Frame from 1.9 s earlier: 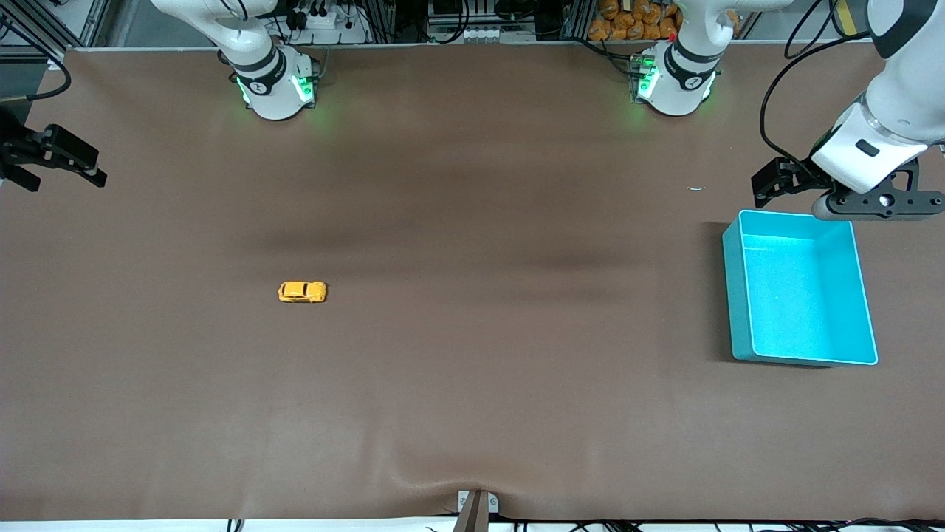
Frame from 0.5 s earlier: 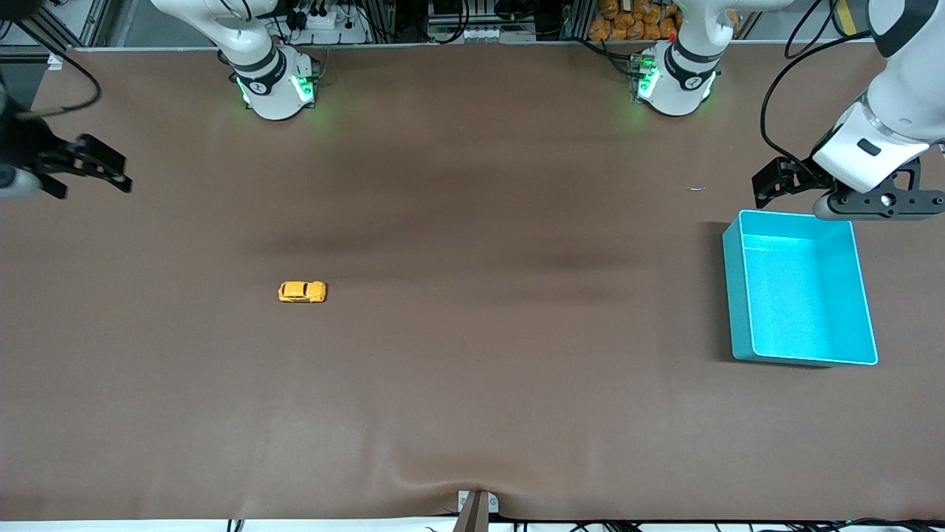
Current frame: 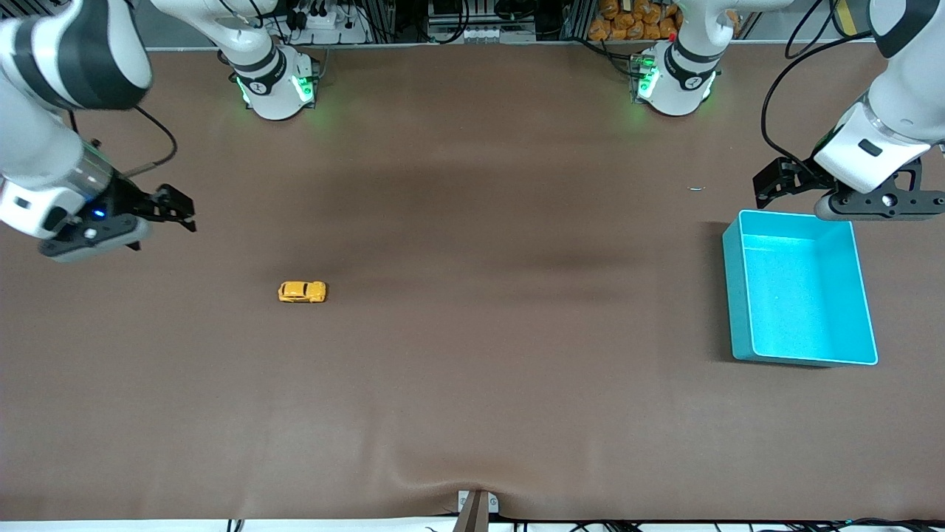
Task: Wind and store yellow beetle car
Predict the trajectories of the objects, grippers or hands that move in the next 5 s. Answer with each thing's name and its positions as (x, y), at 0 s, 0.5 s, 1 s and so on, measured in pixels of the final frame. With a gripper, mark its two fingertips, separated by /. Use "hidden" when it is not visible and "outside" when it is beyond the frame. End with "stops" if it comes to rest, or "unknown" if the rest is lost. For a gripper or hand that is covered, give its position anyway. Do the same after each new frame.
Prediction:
robot's right gripper: (140, 245)/(191, 228) (202, 273)/(240, 241) (256, 289)/(272, 250) (293, 292)/(301, 254) (298, 301)/(303, 267) (301, 308)/(304, 276) (304, 303)/(306, 281) (305, 299)/(306, 283) (303, 299)/(305, 284) (289, 301)/(291, 285) (271, 304)/(272, 288)

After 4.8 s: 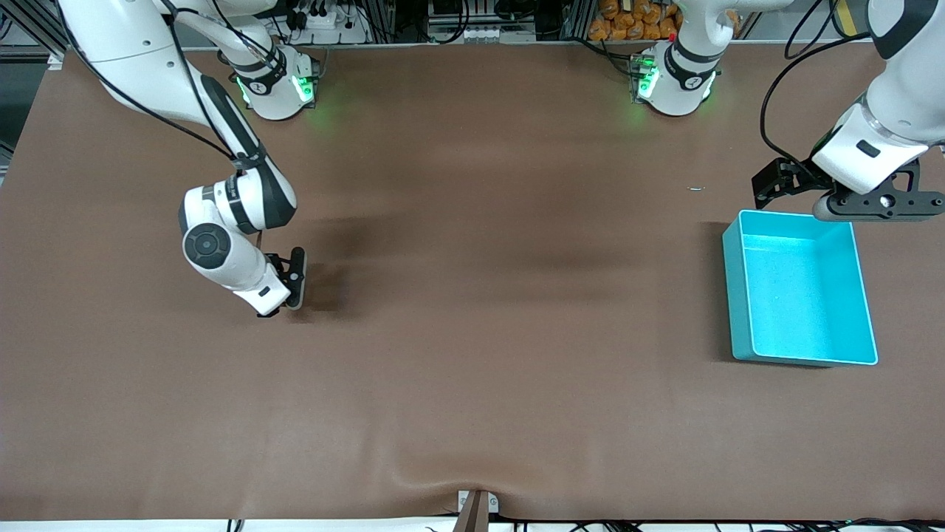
yellow beetle toy car: hidden hidden hidden (224, 298) (212, 299) (220, 299) (327, 296) (542, 285) (633, 274) (677, 266) (694, 263)
robot's left gripper: (760, 204)/(820, 204) (760, 204)/(820, 204) (760, 204)/(820, 204) (760, 204)/(820, 204) (760, 204)/(820, 204) (760, 204)/(820, 204) (760, 204)/(820, 204) (760, 204)/(820, 204) (758, 208)/(816, 207) (735, 210)/(782, 192) (708, 226)/(743, 201)
robot's right gripper: (280, 303)/(282, 287) (260, 305)/(261, 289) (243, 306)/(244, 290) (224, 306)/(225, 290) (210, 306)/(212, 290) (205, 308)/(208, 286) (181, 315)/(188, 278) (172, 314)/(180, 276) (164, 316)/(174, 278) (110, 325)/(135, 283) (76, 314)/(121, 276)

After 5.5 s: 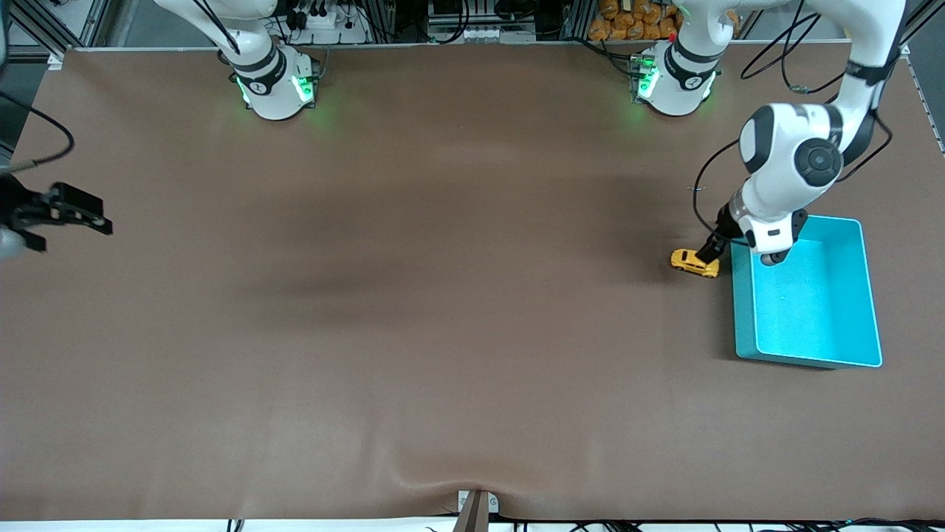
yellow beetle toy car: (694, 263) (695, 264) (711, 271) (726, 278) (750, 285) (778, 292) (801, 299) stops
robot's left gripper: (701, 255)/(719, 225) (691, 278)/(699, 245) (690, 274)/(693, 257) (697, 284)/(702, 266) (789, 292)/(802, 278) (790, 293)/(810, 288) (793, 290)/(813, 290) (789, 295)/(829, 296) (806, 279)/(857, 281) (787, 230)/(845, 229) (796, 189)/(860, 189)
robot's right gripper: (48, 245)/(109, 229) (23, 207)/(88, 202) (38, 204)/(100, 200) stops

